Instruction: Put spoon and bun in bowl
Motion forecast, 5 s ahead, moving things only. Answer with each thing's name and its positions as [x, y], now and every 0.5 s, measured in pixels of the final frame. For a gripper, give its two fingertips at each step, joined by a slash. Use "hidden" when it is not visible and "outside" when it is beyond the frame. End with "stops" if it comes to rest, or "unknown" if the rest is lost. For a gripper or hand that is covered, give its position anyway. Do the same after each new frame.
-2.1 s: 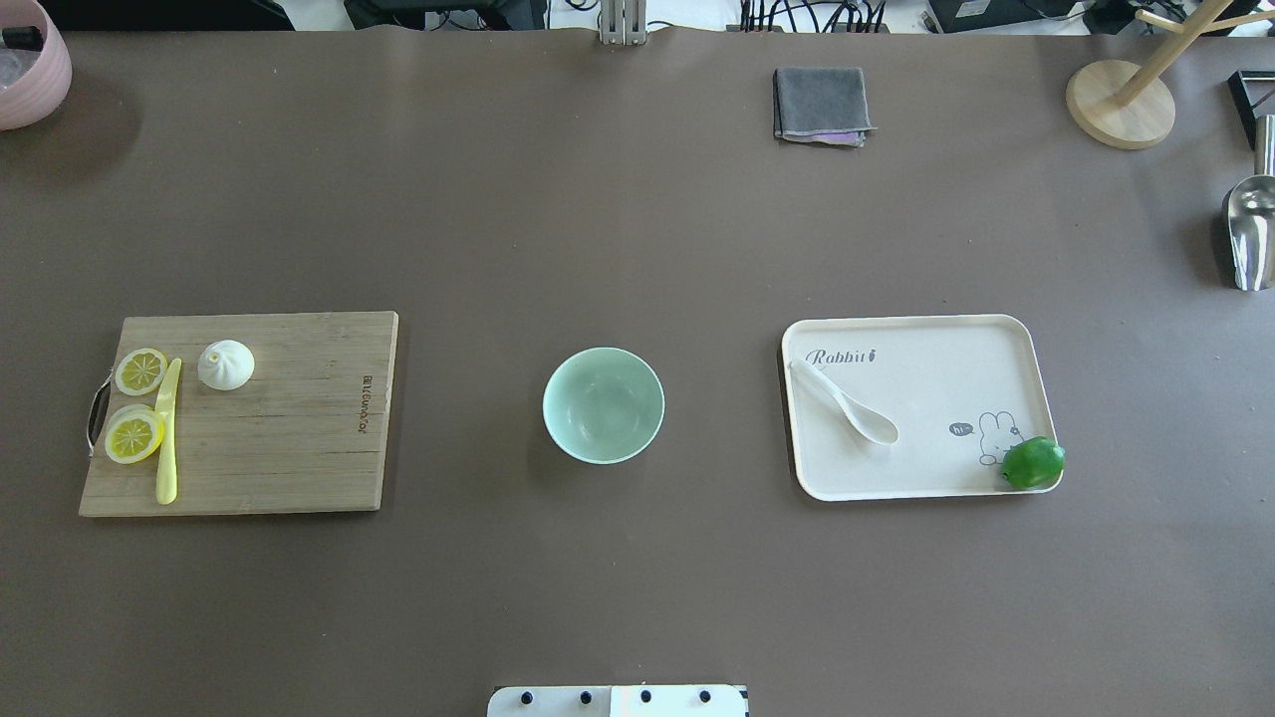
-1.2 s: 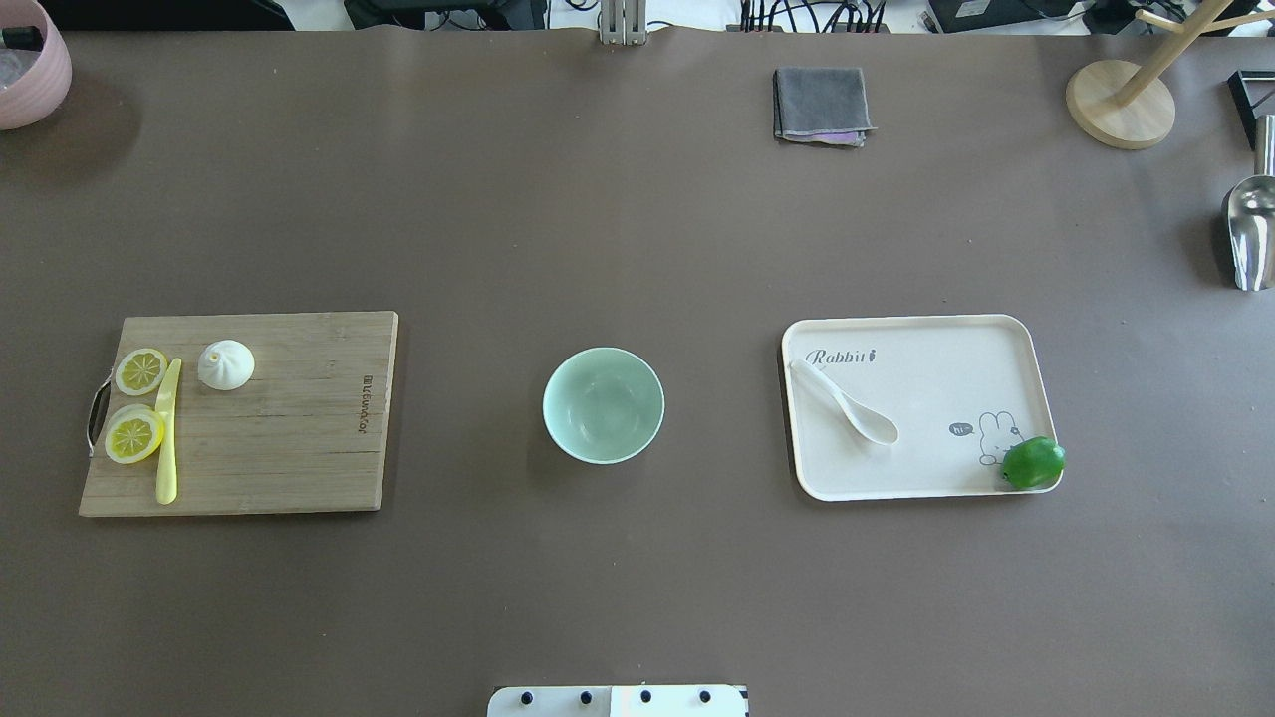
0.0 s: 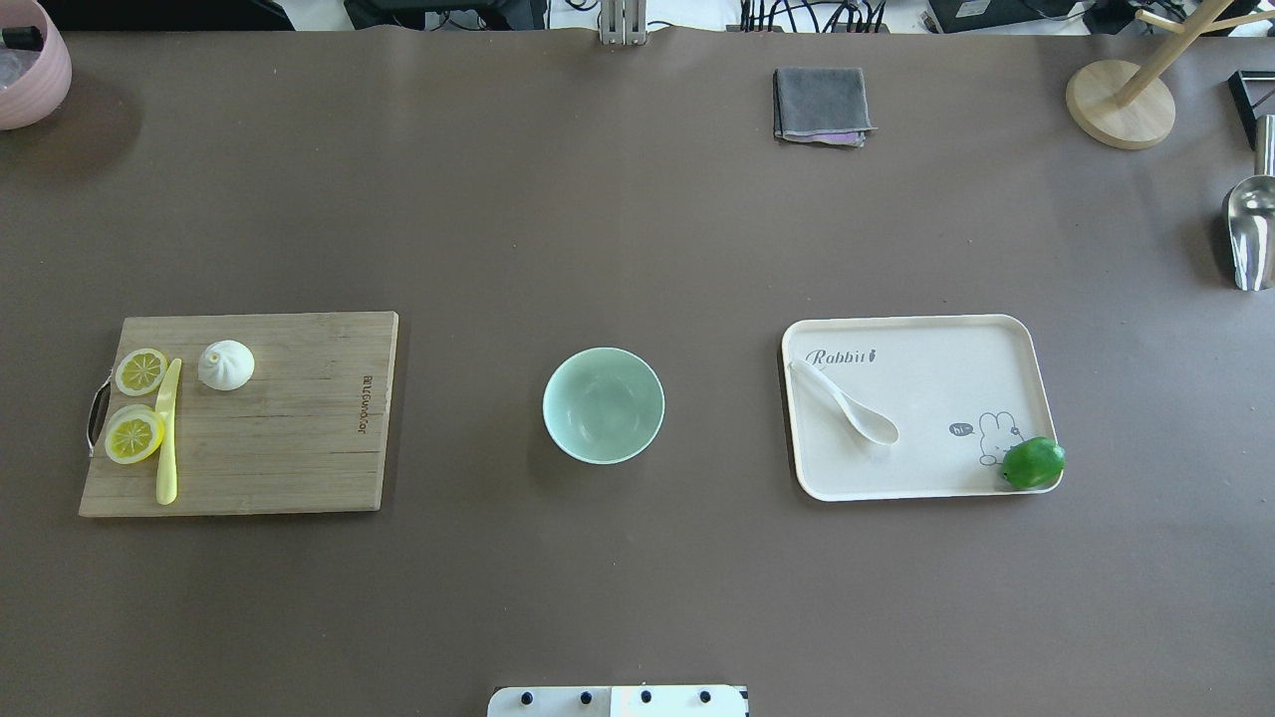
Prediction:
white ceramic spoon: [847, 404] [847, 404] [847, 404] [847, 404] [847, 404] [847, 404] [829, 400] [806, 395] [744, 410] [654, 435] [614, 410]
robot's right gripper: outside [1033, 307]/[1089, 273] [886, 390]/[936, 340] [844, 400]/[892, 349] [823, 410]/[869, 362] [816, 413]/[854, 373] [829, 404]/[845, 387] [825, 384]/[829, 381] [715, 408]/[721, 408] [643, 411]/[649, 414] [613, 372]/[618, 375]

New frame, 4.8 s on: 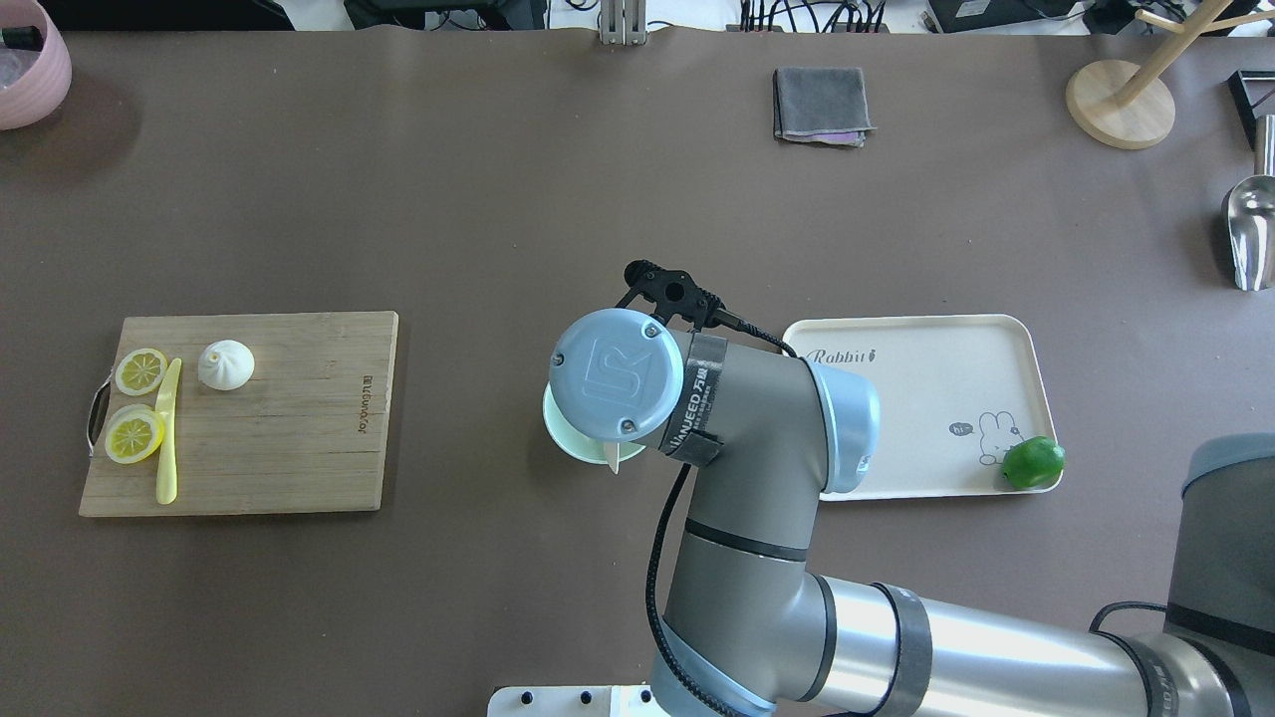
white steamed bun: [225, 364] [225, 364] [225, 364] [225, 364] [225, 364] [225, 364] [225, 364] [226, 363] [227, 361] [316, 343] [408, 325]
robot's left gripper: outside outside outside outside outside/[24, 264] [89, 294]/[151, 313] [162, 324]/[220, 347] [192, 340]/[238, 360] [216, 348]/[228, 353] [254, 329]/[256, 330] [379, 306]/[381, 306]
robot's right gripper: [617, 381]/[622, 384] [614, 369]/[618, 372] [617, 369]/[623, 373] [593, 331]/[648, 356] [637, 282]/[717, 300] [793, 238]/[877, 235] [976, 227]/[1051, 212] [1095, 226]/[1167, 203] [1114, 227]/[1185, 204] [1135, 234]/[1207, 211] [1239, 244]/outside

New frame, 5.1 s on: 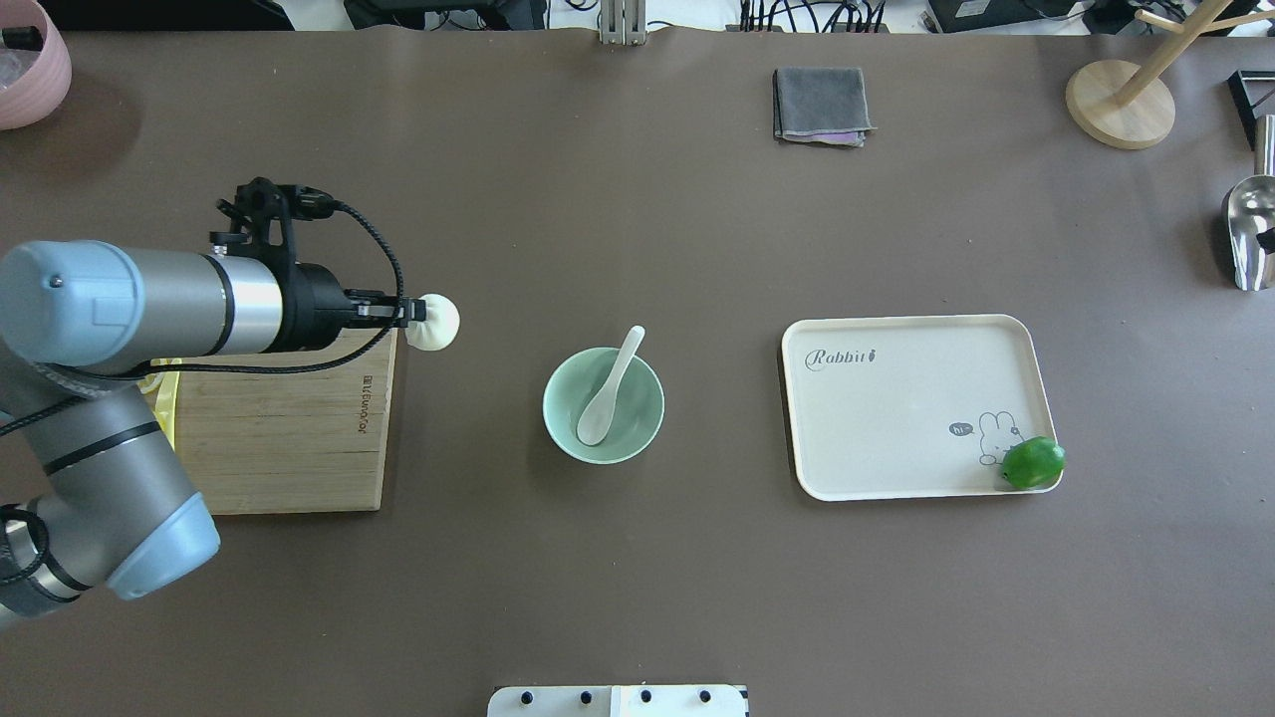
white steamed bun: [430, 321] [527, 354] [593, 382] [596, 398] [599, 415] [602, 426] stops
robot's left gripper: [425, 310]/[426, 311] [572, 357]/[574, 358] [584, 380]/[599, 381] [563, 389]/[625, 395] [390, 303]/[454, 316] [59, 222]/[119, 254] outside outside outside outside outside
robot's right gripper: [1262, 246]/outside outside outside outside outside outside outside stops

